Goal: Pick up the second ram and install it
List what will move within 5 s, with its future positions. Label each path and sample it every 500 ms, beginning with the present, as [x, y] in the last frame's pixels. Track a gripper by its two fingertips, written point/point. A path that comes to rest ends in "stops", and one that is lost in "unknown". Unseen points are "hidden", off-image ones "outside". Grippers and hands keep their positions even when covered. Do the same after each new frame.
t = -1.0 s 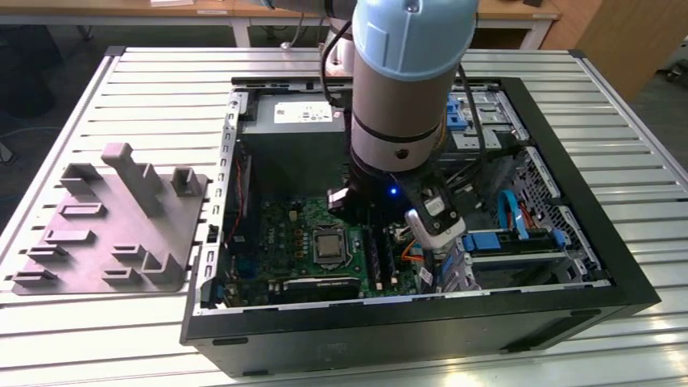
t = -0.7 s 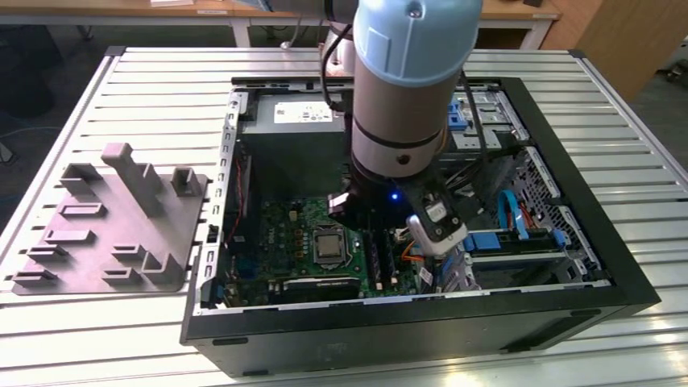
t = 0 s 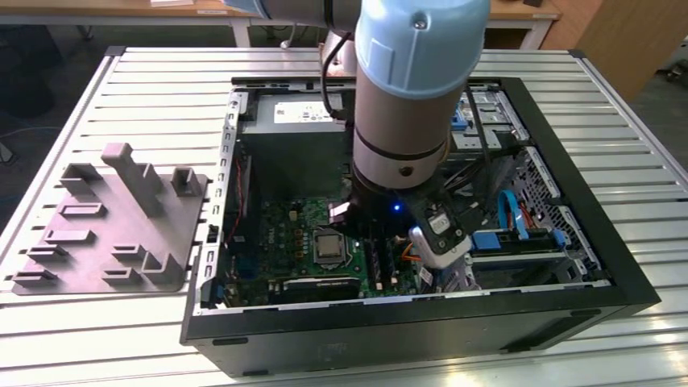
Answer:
gripper: [382, 251]/[382, 251] [382, 254]/[382, 254] [383, 257]/[383, 257] [383, 261]/[383, 261] [383, 262]/[383, 262] stops

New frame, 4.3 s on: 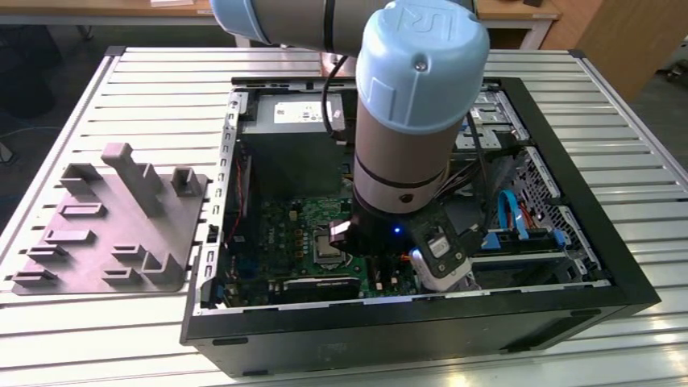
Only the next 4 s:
gripper: [383, 266]/[382, 266] [382, 267]/[382, 267] [382, 268]/[382, 268] [382, 268]/[382, 268] [383, 265]/[383, 265] [384, 259]/[384, 259] [385, 258]/[385, 258] [383, 254]/[383, 254] [381, 245]/[381, 245]

